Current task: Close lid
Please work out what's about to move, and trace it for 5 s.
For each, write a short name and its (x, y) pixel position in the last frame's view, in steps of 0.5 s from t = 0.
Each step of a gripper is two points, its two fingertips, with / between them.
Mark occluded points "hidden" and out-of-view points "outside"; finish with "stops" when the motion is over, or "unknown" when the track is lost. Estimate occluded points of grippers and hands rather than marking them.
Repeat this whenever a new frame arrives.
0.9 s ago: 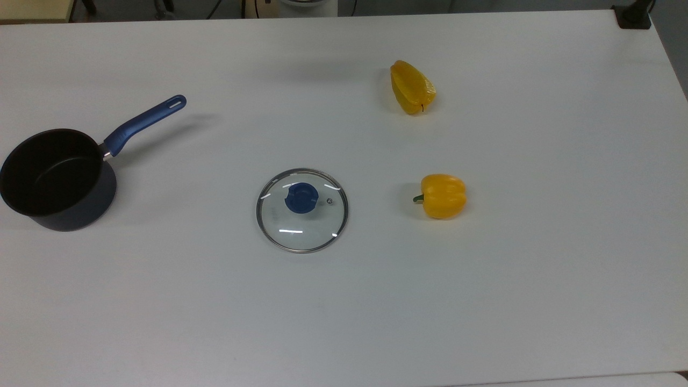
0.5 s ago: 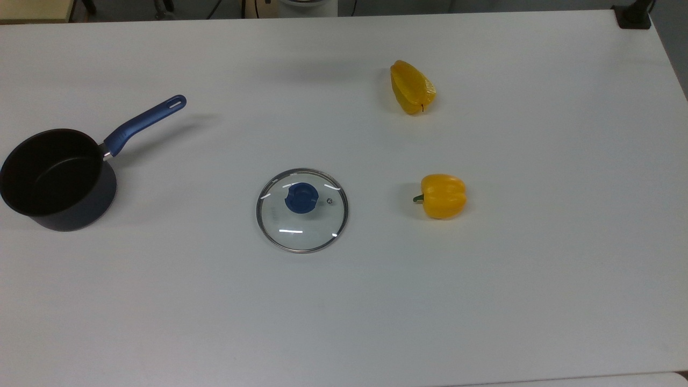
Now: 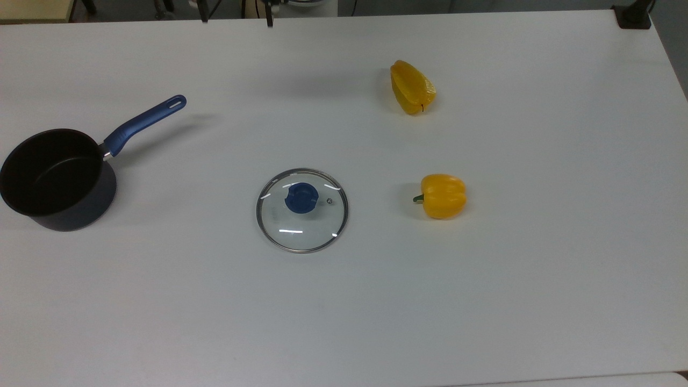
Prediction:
glass lid with blue knob: (302, 210) (302, 210) (302, 210) (302, 210) (304, 211) (305, 212) (301, 212) (280, 206) (176, 179) (83, 163) (33, 168)
gripper: (209, 20)/(267, 23) (231, 98)/(287, 101) (264, 153)/(315, 156) (278, 185)/(326, 188) (285, 200)/(325, 203) (286, 202)/(324, 205) (290, 204)/(321, 207) (268, 193)/(301, 198) (158, 154)/(193, 166) (58, 134)/(90, 150) (13, 149)/(38, 167)

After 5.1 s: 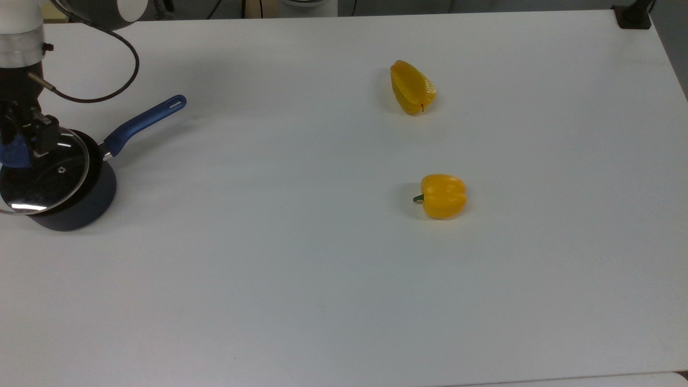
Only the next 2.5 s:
glass lid with blue knob: (29, 170) (29, 167) (48, 171) (52, 171) stops
gripper: (10, 148)/(35, 166) (13, 147)/(35, 165) (29, 153)/(50, 169) (32, 154)/(53, 171) (25, 146)/(57, 171) (43, 102)/(88, 127)

